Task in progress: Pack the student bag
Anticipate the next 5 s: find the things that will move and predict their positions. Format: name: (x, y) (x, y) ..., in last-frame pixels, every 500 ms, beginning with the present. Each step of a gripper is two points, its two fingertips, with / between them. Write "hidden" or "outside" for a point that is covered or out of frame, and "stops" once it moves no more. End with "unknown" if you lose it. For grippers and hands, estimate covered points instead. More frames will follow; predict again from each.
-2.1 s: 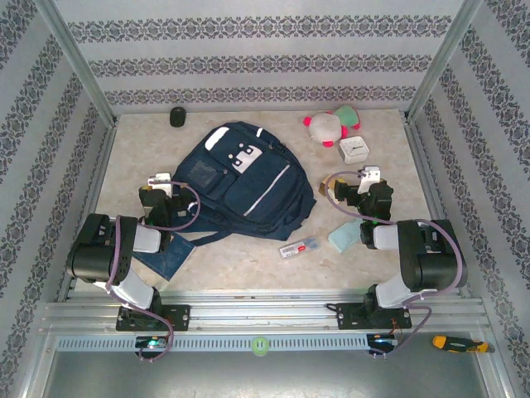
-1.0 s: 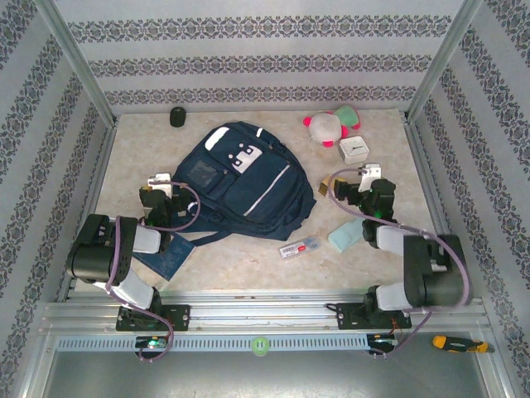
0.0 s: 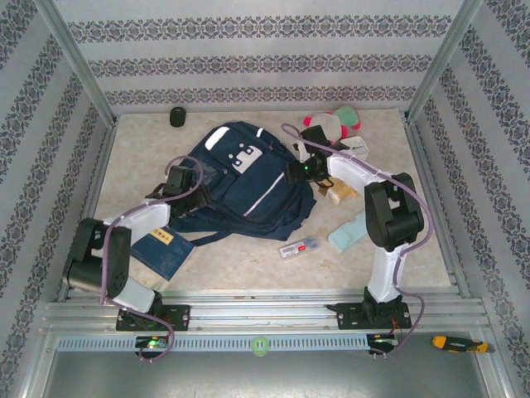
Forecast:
navy blue backpack: (244, 181) (243, 183) (238, 187) (237, 187) (237, 187) (234, 185) stops
robot's left gripper: (193, 201)/(206, 196) (193, 182)/(205, 177) (192, 173)/(209, 169) (243, 180)/(254, 202) (258, 193)/(263, 218) (259, 192)/(259, 193) (230, 167)/(230, 168) (224, 165)/(224, 166) (224, 167)/(225, 168) (223, 165)/(223, 166) (242, 165)/(242, 166)
robot's right gripper: (289, 178)/(304, 177) (272, 206)/(287, 206) (260, 216)/(278, 215) (289, 198)/(305, 198) (295, 205)/(311, 205) (304, 208)/(320, 207) (292, 196)/(304, 188) (276, 190)/(284, 179) (279, 184)/(281, 179) (280, 181)/(280, 181) (267, 206)/(267, 206)

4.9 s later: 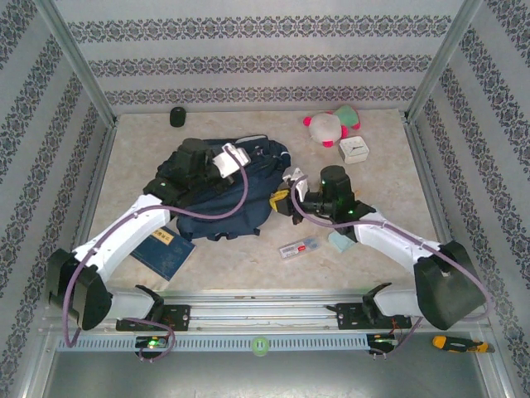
navy blue backpack: (229, 187) (242, 179) (242, 186) (244, 187) (246, 187) (245, 185) (240, 181) (238, 180) (238, 180) (238, 180) (243, 181)
robot's left gripper: (237, 164)/(238, 164) (259, 167)/(259, 168) (262, 175)/(263, 176) (263, 180)/(264, 181) (265, 182)/(265, 182) (226, 158)/(239, 167) (222, 208)/(237, 209) (231, 218)/(247, 217) (240, 208)/(252, 208) (240, 208)/(240, 208) (213, 213)/(213, 213)
robot's right gripper: (270, 201)/(270, 201) (257, 218)/(257, 218) (280, 212)/(280, 212) (295, 193)/(305, 200) (281, 190)/(282, 192) (268, 189)/(268, 189) (258, 184)/(258, 184) (257, 181)/(257, 181) (255, 181)/(255, 181) (258, 179)/(258, 179) (277, 170)/(277, 170)

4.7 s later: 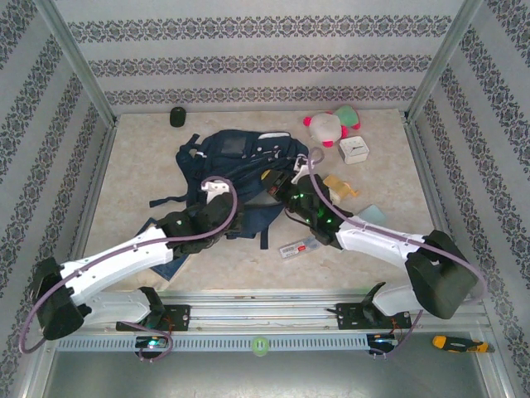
navy blue backpack: (238, 180) (246, 181) (252, 183) (253, 183) (255, 184) (258, 190) stops
robot's left gripper: (233, 211)/(233, 211) (214, 214)/(214, 214) (230, 226)/(230, 226) (233, 226)/(233, 226) (225, 221)/(225, 222) (196, 200)/(196, 200) (181, 170)/(200, 173) (239, 191)/(248, 219) (184, 186)/(213, 189) (143, 252)/(162, 226) (147, 271)/(163, 245)
robot's right gripper: (264, 174)/(264, 174) (279, 170)/(283, 175) (276, 203)/(289, 193) (255, 238)/(259, 219) (249, 228)/(249, 228) (268, 228)/(268, 228) (254, 225)/(252, 212) (274, 204)/(285, 195) (243, 225)/(258, 224) (184, 228)/(198, 227) (178, 237)/(190, 234)

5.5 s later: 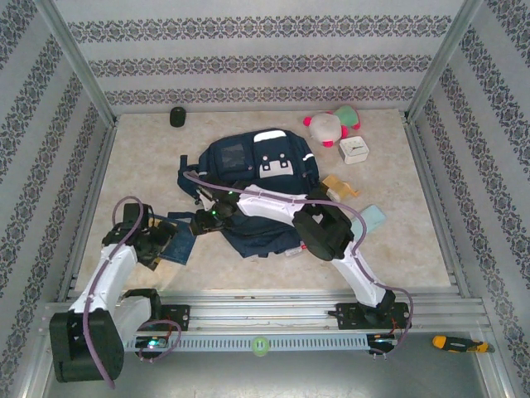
blue book with yellow label: (169, 240) (170, 239) (170, 238) (173, 234) (172, 234) (171, 233) (179, 217) (181, 216) (183, 215) stops
robot's left gripper: (160, 257)/(175, 235) (158, 256)/(168, 238) (158, 256)/(167, 241) (160, 248)/(170, 233) (155, 258)/(167, 240) (159, 251)/(169, 237) (160, 223)/(167, 212) (166, 217)/(172, 206) (168, 215)/(175, 204) (166, 213)/(172, 203) (172, 215)/(178, 205)
robot's right gripper: (197, 233)/(209, 231) (190, 224)/(199, 222) (186, 225)/(194, 223) (192, 224)/(197, 223) (193, 226)/(197, 225) (193, 229)/(197, 228) (198, 228)/(201, 227) stops

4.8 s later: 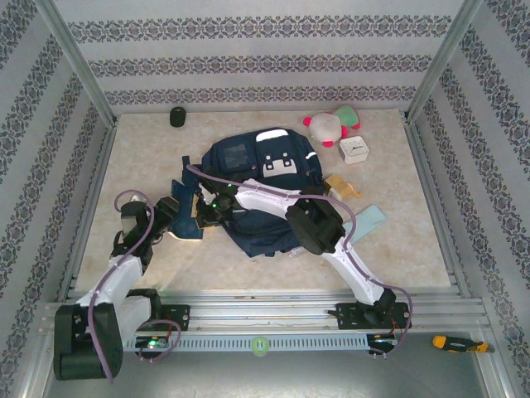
blue book with yellow label: (186, 212) (185, 216) (192, 213) (190, 214) (187, 217) (184, 221) (185, 217) (186, 213) (181, 223) (177, 231) (179, 231)
robot's left gripper: (169, 211)/(175, 202) (169, 223)/(177, 213) (174, 217)/(182, 207) (191, 217)/(198, 208) (168, 238)/(181, 226) (169, 248)/(179, 239) (176, 232)/(176, 232) (185, 187)/(185, 187) (156, 201)/(168, 196) (158, 246)/(167, 238) (156, 246)/(169, 234)
robot's right gripper: (201, 227)/(204, 227) (202, 227)/(205, 227) (208, 226)/(212, 226) (209, 225)/(212, 225) (208, 226)/(211, 225) (207, 226)/(210, 225) (209, 221)/(212, 221) (212, 186)/(227, 184) (222, 203)/(236, 201) (186, 227)/(200, 225) (193, 231)/(202, 230)

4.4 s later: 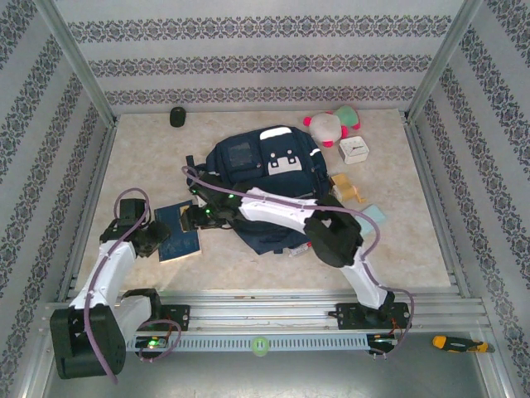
blue book with yellow label: (177, 231) (178, 231) (180, 231) (181, 229) (185, 222) (185, 210) (193, 194) (222, 183) (251, 171) (264, 165) (266, 162)
robot's left gripper: (155, 243)/(165, 234) (158, 247)/(170, 236) (153, 246)/(166, 234) (162, 243)/(172, 233) (173, 235)/(180, 227) (181, 221)/(183, 219) (175, 187)/(177, 187) (224, 171)/(224, 171) (239, 173)/(240, 174) (244, 168)/(244, 169) (245, 165)/(245, 167)
robot's right gripper: (188, 225)/(201, 224) (192, 231)/(204, 229) (200, 228)/(204, 227) (201, 226)/(204, 225) (207, 219)/(210, 219) (207, 219)/(210, 219) (209, 190)/(223, 188) (241, 182)/(254, 178) (267, 179)/(284, 165) (287, 176)/(300, 167) (294, 177)/(304, 166)

